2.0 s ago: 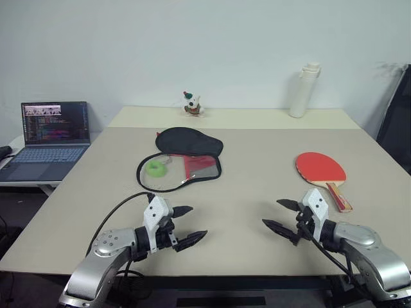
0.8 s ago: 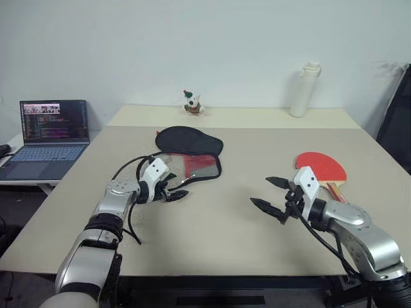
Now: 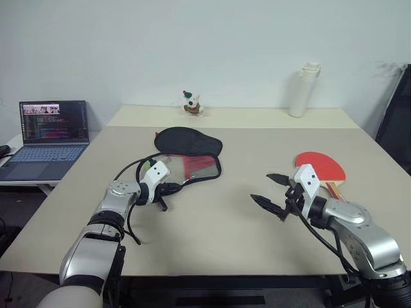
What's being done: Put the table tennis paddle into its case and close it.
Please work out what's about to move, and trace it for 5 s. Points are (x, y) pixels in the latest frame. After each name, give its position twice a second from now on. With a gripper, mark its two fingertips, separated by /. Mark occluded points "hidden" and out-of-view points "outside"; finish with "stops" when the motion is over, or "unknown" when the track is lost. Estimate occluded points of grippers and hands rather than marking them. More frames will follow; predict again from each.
red and black paddle case: (181, 158) (209, 172) (205, 180) (199, 180) (200, 179) (201, 177) (201, 177) (199, 177) (195, 178) (212, 182) (229, 185)
red table tennis paddle: (323, 175) (327, 176) (313, 173) (308, 172) stops
green ring zipper pull: (155, 168) (173, 162) (172, 166) (166, 167) (167, 166) (167, 165) (167, 165) (166, 166) (164, 166) (182, 164) (199, 162)
left gripper: (180, 186)/(182, 188) (197, 203)/(198, 205) (182, 209)/(184, 212) (171, 201)/(170, 207) (161, 193)/(165, 204) (149, 189)/(160, 199) (143, 184)/(159, 193) (152, 179)/(167, 190) (159, 176)/(173, 187) (171, 173)/(184, 187) (183, 169)/(194, 186)
right gripper: (266, 175)/(250, 194) (275, 170)/(258, 188) (277, 171)/(260, 189) (275, 173)/(258, 191) (267, 168)/(250, 184) (257, 162)/(241, 176) (251, 161)/(236, 172) (246, 164)/(236, 174) (241, 173)/(240, 176) (259, 179)/(258, 182) (278, 185)/(276, 188)

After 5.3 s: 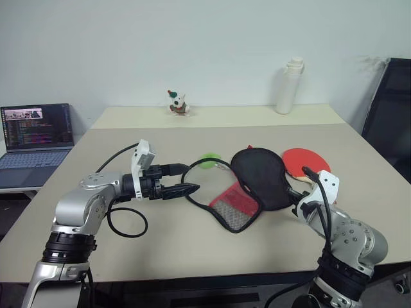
red and black paddle case: (239, 187) (232, 187) (226, 186) (223, 186) (222, 186) (223, 185) (226, 185) (229, 188) stops
left gripper: (191, 167)/(200, 186) (188, 167)/(196, 185) (182, 168)/(191, 185) (178, 169)/(189, 184) (176, 173)/(185, 193) (177, 178)/(184, 200) (179, 178)/(185, 201) (180, 177)/(185, 200) (177, 176)/(186, 199) (181, 175)/(191, 198) (186, 174)/(195, 196)
right gripper: (288, 189)/(286, 191) (279, 191)/(277, 194) (268, 182)/(264, 184) (259, 176)/(252, 180) (255, 174)/(248, 177) (258, 169)/(255, 171) (264, 167)/(261, 169) (266, 167)/(263, 170) (284, 167)/(271, 174) (316, 168)/(298, 181) (325, 167)/(308, 183)

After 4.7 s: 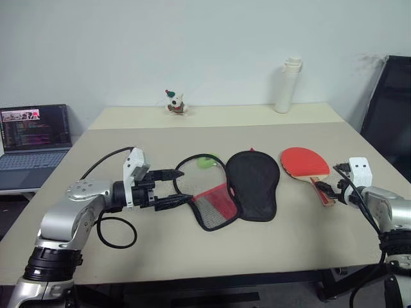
red and black paddle case: (230, 189) (230, 189) (230, 189) (230, 189) (226, 187) (226, 187) (226, 187) (226, 187) (231, 185) (242, 179) (250, 176)
red table tennis paddle: (308, 171) (308, 171) (313, 163) (260, 157) (255, 169) (249, 176) (249, 176) (249, 176) (251, 176) (251, 176) (248, 175)
left gripper: (184, 173)/(193, 196) (187, 174)/(196, 196) (184, 177)/(193, 199) (184, 178)/(193, 200) (185, 177)/(193, 200) (184, 179)/(193, 201) (169, 182)/(181, 201) (172, 193)/(176, 198) (194, 185)/(195, 187) (227, 164)/(228, 166) (243, 156)/(244, 157)
right gripper: (333, 167)/(315, 184) (320, 167)/(304, 182) (317, 176)/(313, 179) (262, 172)/(259, 175) (257, 183)/(253, 185) (251, 184)/(245, 187) (255, 174)/(237, 183) (254, 171)/(237, 188) (260, 170)/(244, 190) (285, 168)/(268, 185) (306, 168)/(287, 180)

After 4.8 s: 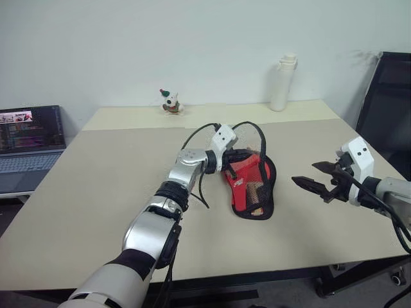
red and black paddle case: (250, 175) (251, 177) (252, 180) (248, 180) (240, 181) (233, 200) (234, 212) (236, 215) stops
red table tennis paddle: (247, 175) (249, 175) (250, 176) (246, 176) (238, 178) (231, 195) (232, 204) (233, 206) stops
green ring zipper pull: hidden hidden (207, 160) (203, 160) (201, 160) (200, 168) (200, 174) stops
left gripper: (252, 152)/(253, 154) (229, 161)/(230, 163) (206, 170)/(206, 172) (198, 174)/(198, 176) (188, 192)/(189, 194) (187, 214)/(187, 217) (187, 222)/(187, 225) (186, 215)/(187, 217) (185, 199)/(185, 201) (182, 175)/(186, 179) (188, 168)/(200, 178)
right gripper: (311, 164)/(292, 178) (298, 173)/(279, 183) (284, 182)/(267, 188) (267, 186)/(257, 190) (251, 188)/(247, 192) (245, 210)/(241, 213) (249, 220)/(245, 223) (253, 210)/(246, 215) (255, 190)/(243, 198) (243, 179)/(227, 190) (236, 186)/(220, 200)

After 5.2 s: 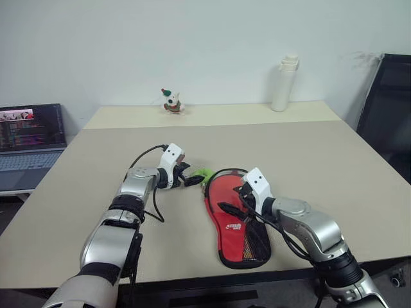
green ring zipper pull: (203, 176) (203, 176) (203, 176) (204, 175) (209, 167) (220, 151) hidden (261, 164) (258, 171) (256, 175) (256, 176)
left gripper: (191, 166)/(205, 177) (192, 172)/(207, 185) (193, 173)/(206, 184) (200, 179)/(205, 184) (207, 172)/(208, 174) (218, 153)/(220, 155) (241, 160)/(243, 162) (258, 164)/(260, 166) (254, 165)/(258, 176) (240, 150)/(249, 165) (232, 169)/(240, 186)
right gripper: (233, 189)/(217, 203) (233, 189)/(216, 204) (236, 184)/(221, 196) (235, 190)/(220, 202) (236, 198)/(221, 210) (236, 209)/(220, 219) (233, 227)/(218, 237) (233, 228)/(218, 237) (231, 227)/(216, 237) (242, 220)/(225, 235) (266, 183)/(248, 195)

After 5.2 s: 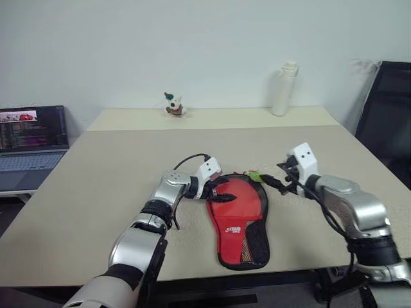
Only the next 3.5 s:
red and black paddle case: (238, 219) (238, 219) (238, 219) (242, 221) (246, 222) stops
red table tennis paddle: (237, 210) (237, 210) (237, 210) (241, 212) (244, 213) stops
green ring zipper pull: (256, 176) (257, 177) (260, 174) (280, 194) (295, 238) (288, 287) (276, 297) (261, 294)
left gripper: (230, 180)/(237, 198) (235, 185)/(242, 202) (235, 185)/(242, 203) (239, 187)/(246, 205) (243, 189)/(250, 207) stops
right gripper: (277, 165)/(259, 176) (259, 170)/(244, 182) (260, 172)/(255, 177) (282, 195)/(279, 198) (298, 239)/(294, 243) (293, 287)/(289, 292) (284, 291)/(280, 298) (276, 279)/(276, 302)

